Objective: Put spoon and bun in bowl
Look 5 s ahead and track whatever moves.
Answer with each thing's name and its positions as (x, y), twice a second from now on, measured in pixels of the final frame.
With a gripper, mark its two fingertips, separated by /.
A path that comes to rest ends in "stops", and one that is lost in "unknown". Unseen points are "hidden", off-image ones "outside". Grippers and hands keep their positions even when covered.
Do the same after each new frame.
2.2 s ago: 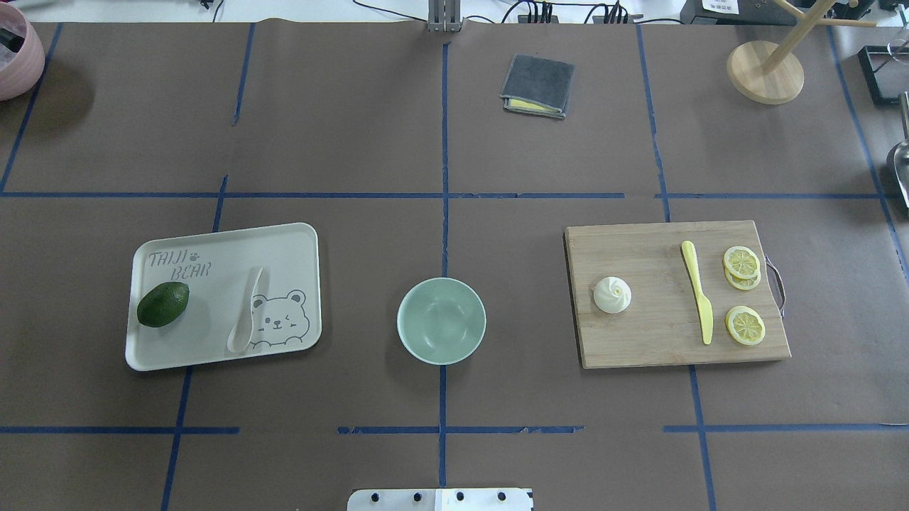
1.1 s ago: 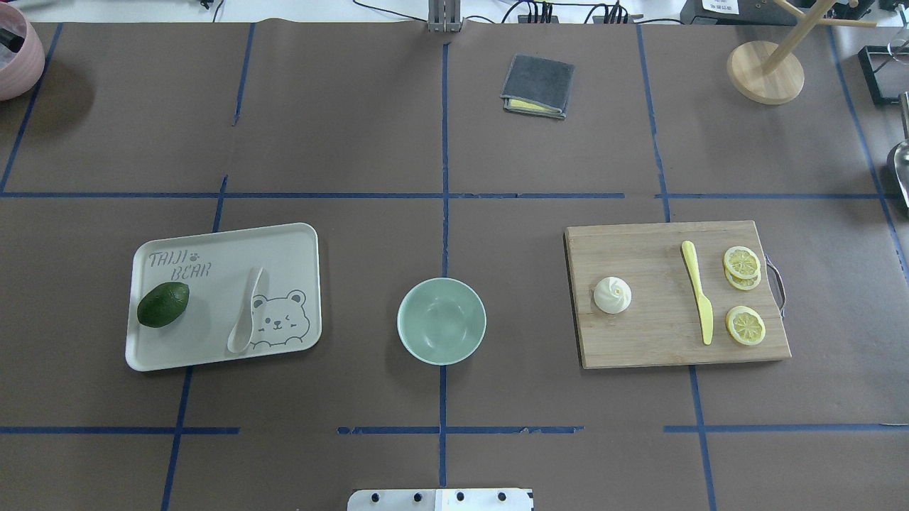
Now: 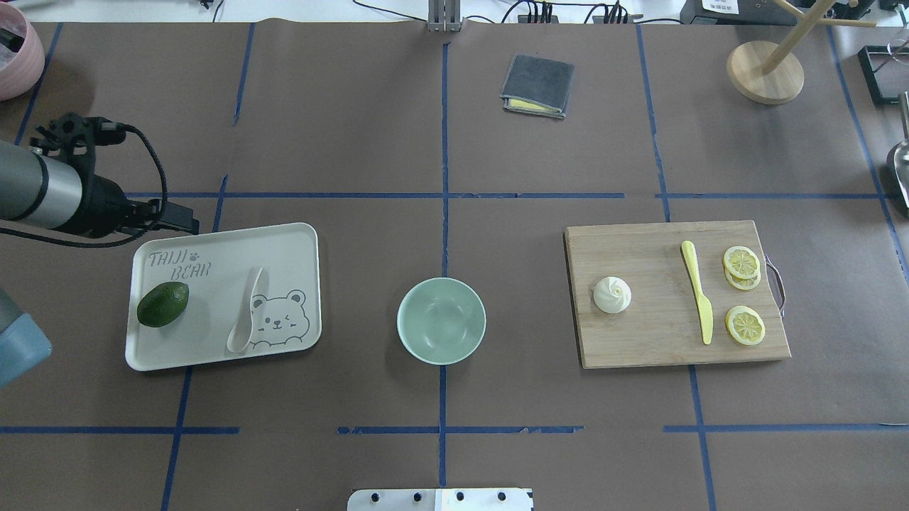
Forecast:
white soup spoon: (246, 311) (246, 311) (246, 311) (246, 311) (246, 307) (246, 301) (265, 265) (338, 247) (376, 246) (389, 257) (398, 267)
robot's left gripper: (169, 240)/(221, 239) (215, 273)/(267, 271) (228, 287)/(273, 286) (234, 291)/(269, 291) (245, 294)/(261, 294) (247, 288)/(257, 288) (259, 242)/(268, 241) (329, 218)/(338, 214) (364, 221)/(373, 216) (375, 233)/(384, 227) (383, 241)/(392, 236)
robot's right gripper: (892, 167)/outside (844, 179)/(899, 187) (806, 178)/(862, 186) (769, 181)/(826, 189) (752, 181)/(810, 189) (738, 181)/(795, 190) (694, 196)/(750, 204) (636, 239)/(690, 245) (600, 278)/(654, 280) (583, 284)/(636, 286) (593, 286)/(624, 287)

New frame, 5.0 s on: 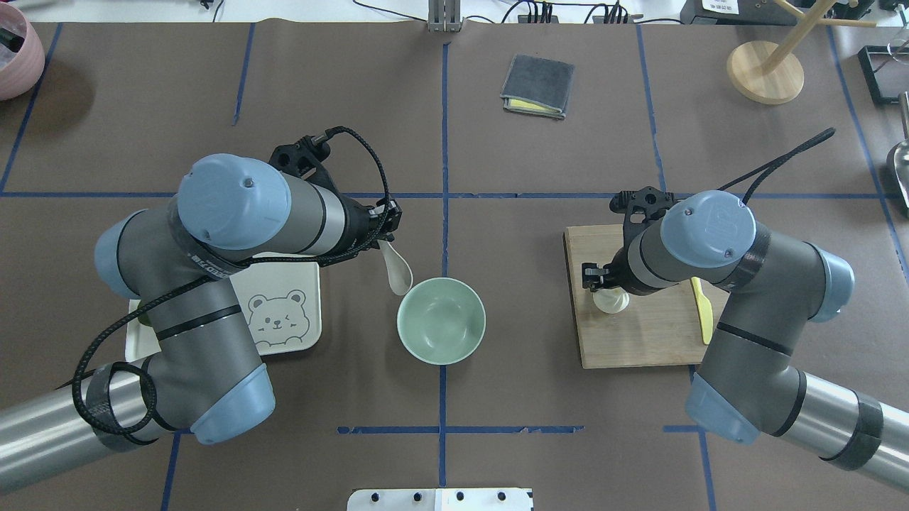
white soup spoon: (396, 265) (420, 282) (437, 299) stops
white steamed bun: (612, 295) (611, 292) (611, 283) (590, 267) (550, 258) (458, 290) (442, 314) (456, 336) stops
robot's left gripper: (381, 240)/(390, 235) (415, 263)/(423, 257) (420, 269)/(430, 263) (396, 274)/(442, 246) (313, 219)/(371, 199) (211, 169)/(272, 167) (143, 144)/(206, 153) (41, 112)/(105, 134) outside outside outside
robot's right gripper: (592, 286)/(625, 287) (603, 284)/(611, 284) (607, 271)/(613, 272) (591, 249)/(597, 249) (529, 244)/(535, 245) (450, 280)/(455, 281) (427, 289)/(449, 294) (417, 281)/(471, 295) (481, 248)/(540, 259) (636, 186)/(696, 187) (804, 166)/(863, 158)

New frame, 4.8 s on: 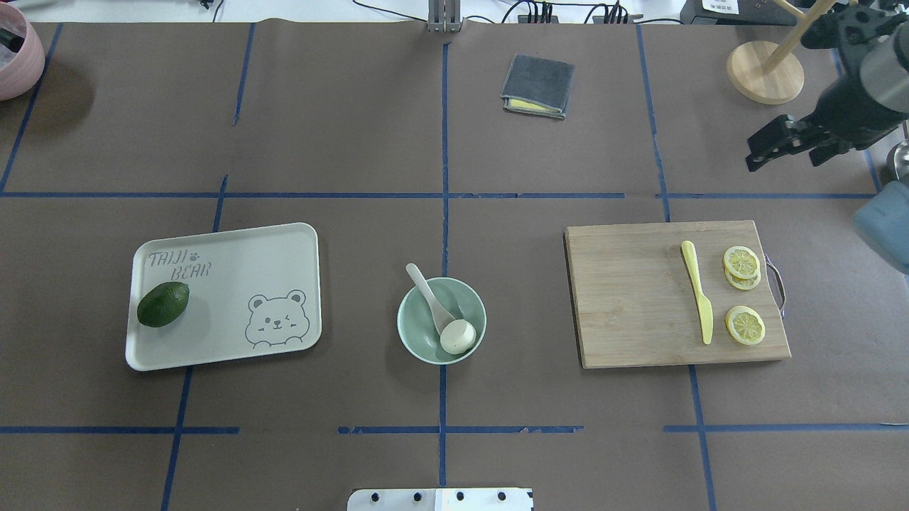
robot's right gripper: (751, 167)/(811, 161) (892, 171)/outside outside outside outside outside outside outside stops

